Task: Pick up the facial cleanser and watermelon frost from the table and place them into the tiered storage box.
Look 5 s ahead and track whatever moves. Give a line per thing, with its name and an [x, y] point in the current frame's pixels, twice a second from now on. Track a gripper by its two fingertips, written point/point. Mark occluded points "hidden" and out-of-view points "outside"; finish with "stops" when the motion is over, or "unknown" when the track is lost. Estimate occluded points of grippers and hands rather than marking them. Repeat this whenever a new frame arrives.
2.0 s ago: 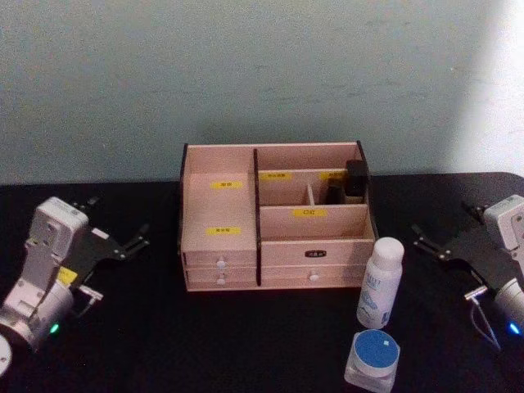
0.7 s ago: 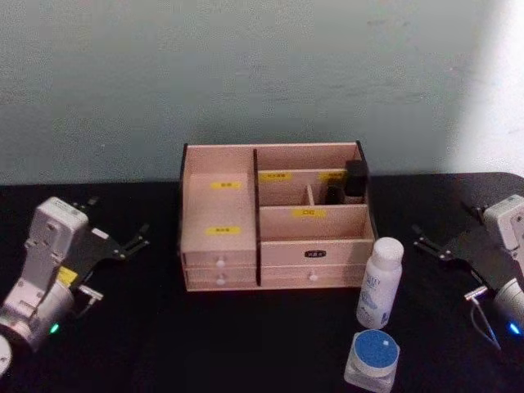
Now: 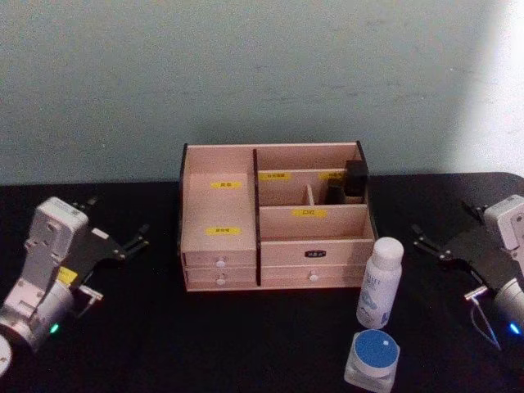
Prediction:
robot's right gripper: [417, 225]/[465, 200] [417, 225]/[465, 200] [417, 225]/[465, 200] [420, 225]/[468, 200] [433, 250]/[480, 223] [430, 285]/[474, 252] [408, 306]/[447, 271] [382, 301]/[420, 266] [370, 293]/[409, 261] [362, 287]/[400, 256] [364, 285]/[399, 258]

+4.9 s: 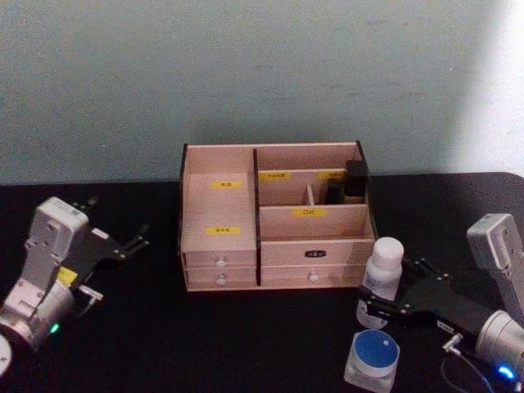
white spray bottle: [380, 283] [378, 284] [381, 280] [400, 259] [389, 209] [357, 173] [326, 155] [308, 151] [306, 152] [304, 152] [302, 159]
robot's right gripper: [363, 287]/[400, 257] [370, 280]/[393, 262] [372, 279]/[395, 261] [395, 254]/[419, 236] [386, 203]/[411, 185] [352, 165]/[376, 149] [317, 141]/[341, 126] [302, 141]/[326, 128] [299, 143]/[323, 130] [298, 143]/[321, 130] [297, 147]/[320, 134]

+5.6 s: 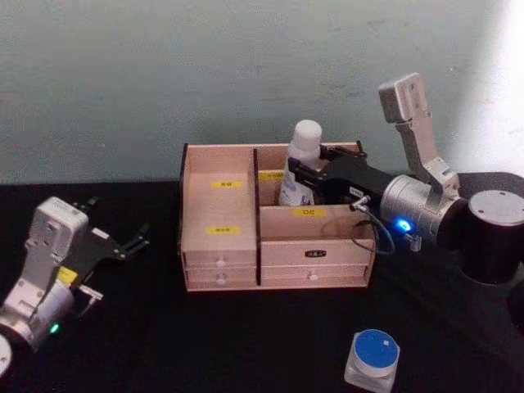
white spray bottle: [300, 167] [296, 174] [295, 179] [295, 182] stops
robot's right gripper: [294, 159]/[317, 146] [289, 166]/[312, 153] [288, 171]/[310, 158] [288, 175]/[311, 162] [289, 177]/[311, 163] [284, 180]/[317, 160] [282, 181]/[319, 159] [303, 191]/[340, 167] [328, 252]/[360, 218] [349, 304]/[375, 263] [356, 324]/[380, 281]

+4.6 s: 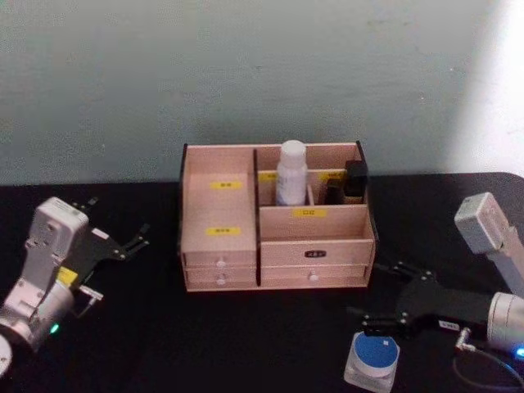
robot's right gripper: [351, 310]/[377, 268] [357, 328]/[381, 284] [363, 348]/[383, 300] [364, 356]/[381, 308] [363, 359]/[380, 310] [362, 360]/[379, 311] [361, 362]/[379, 314] [361, 362]/[378, 314] [361, 362]/[379, 313] [361, 362]/[379, 313] [362, 354]/[375, 320]

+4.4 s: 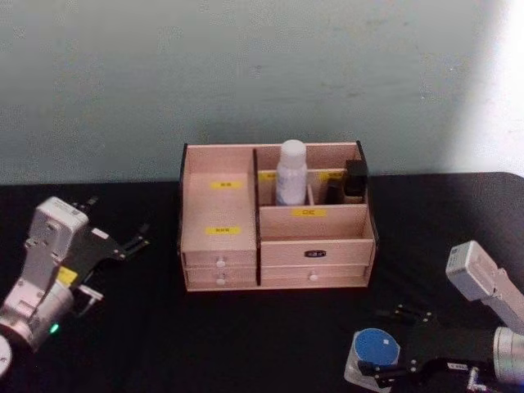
clear jar with blue lid: [372, 360] [372, 358] [372, 356] [373, 355] [369, 346] [357, 316] [341, 282] [314, 249] [281, 220] [252, 200] [230, 188]
robot's right gripper: [361, 362]/[379, 313] [362, 355]/[375, 319] [362, 354]/[375, 320] [362, 354]/[375, 320] [359, 346]/[373, 311] [345, 311]/[361, 278] [330, 278]/[347, 246] [303, 244]/[321, 213] [268, 213]/[288, 184] [235, 192]/[256, 164] [218, 181]/[239, 155]

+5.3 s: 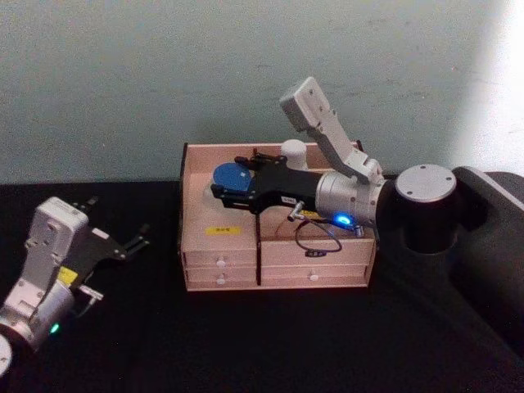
clear jar with blue lid: [228, 190] [225, 197] [224, 204] [222, 207] stops
robot's right gripper: [216, 185]/[237, 160] [211, 192]/[232, 167] [211, 198]/[231, 173] [210, 200]/[233, 171] [207, 204]/[236, 169] [215, 197]/[244, 163] [256, 182]/[288, 148] [331, 183]/[368, 155] [401, 177]/[446, 160] [410, 187]/[459, 175] [402, 205]/[450, 194]

